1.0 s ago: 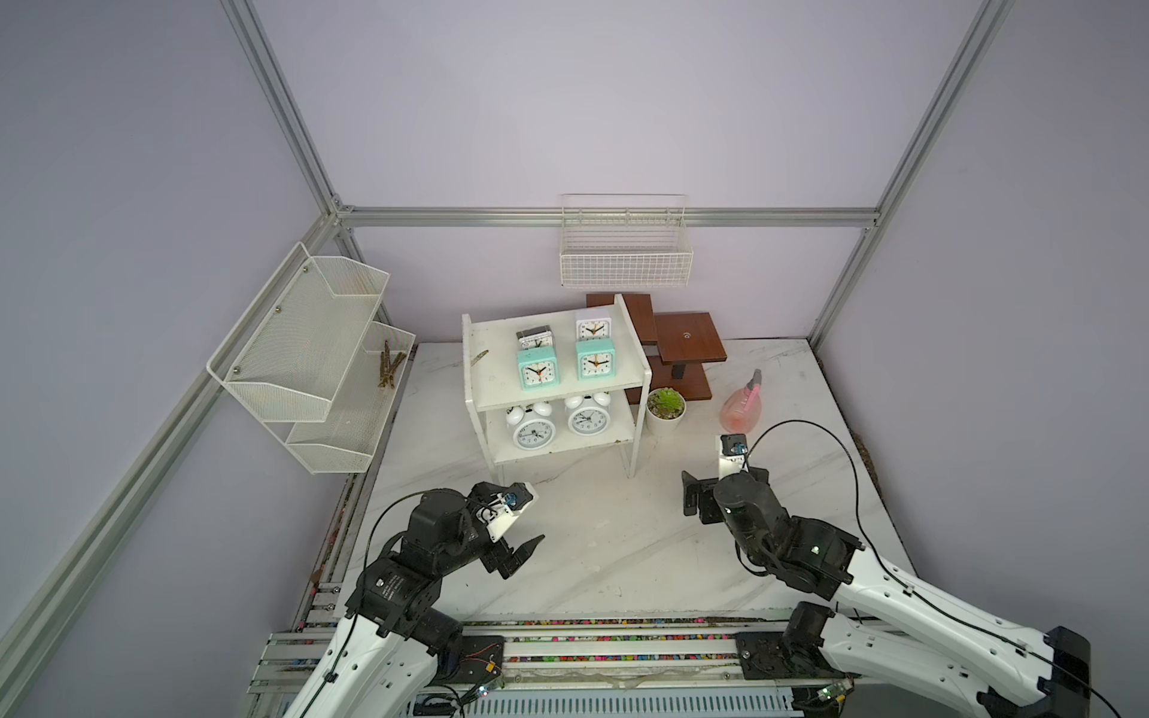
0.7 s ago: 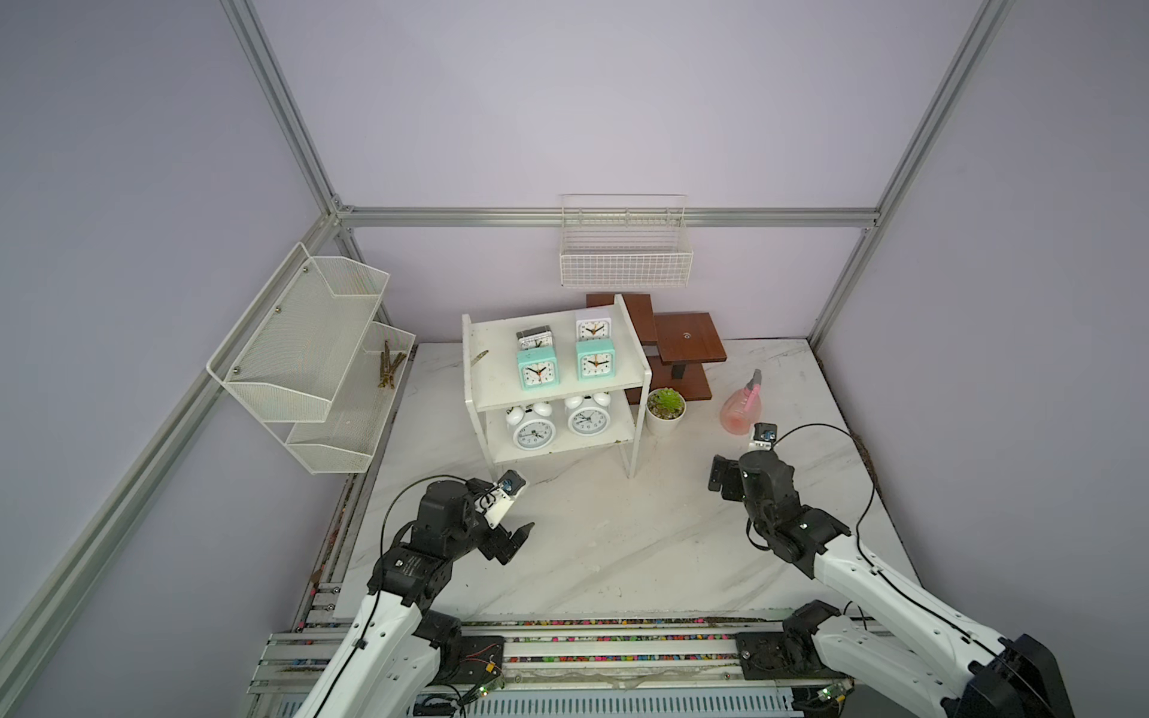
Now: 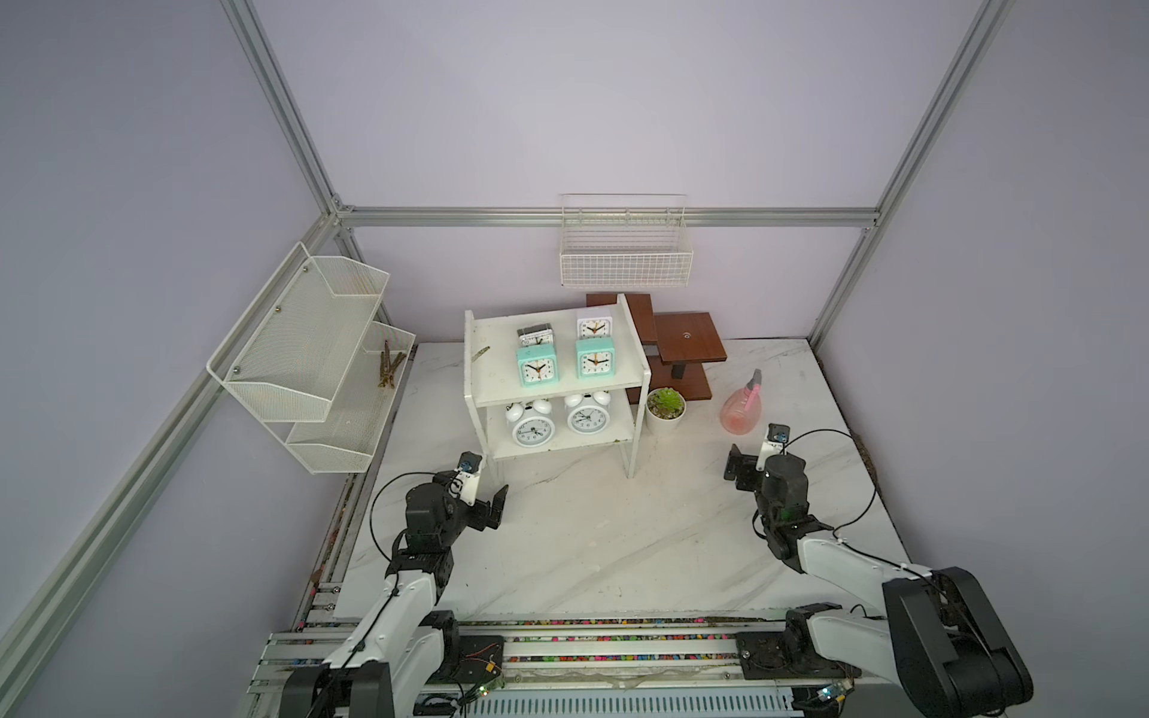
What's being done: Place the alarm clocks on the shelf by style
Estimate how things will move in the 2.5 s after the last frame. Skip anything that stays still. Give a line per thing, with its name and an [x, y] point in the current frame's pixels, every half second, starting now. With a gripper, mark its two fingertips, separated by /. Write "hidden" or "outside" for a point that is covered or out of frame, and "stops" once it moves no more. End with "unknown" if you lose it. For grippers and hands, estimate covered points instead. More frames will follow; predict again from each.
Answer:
robot's left gripper: [463, 470]/[506, 486] [456, 446]/[500, 456] [456, 443]/[499, 451] [444, 439]/[488, 439] stops
robot's right gripper: [734, 447]/[780, 451] [732, 430]/[778, 433] [727, 437]/[772, 438] [728, 431]/[774, 432] [724, 438]/[768, 436] [743, 421]/[788, 430]

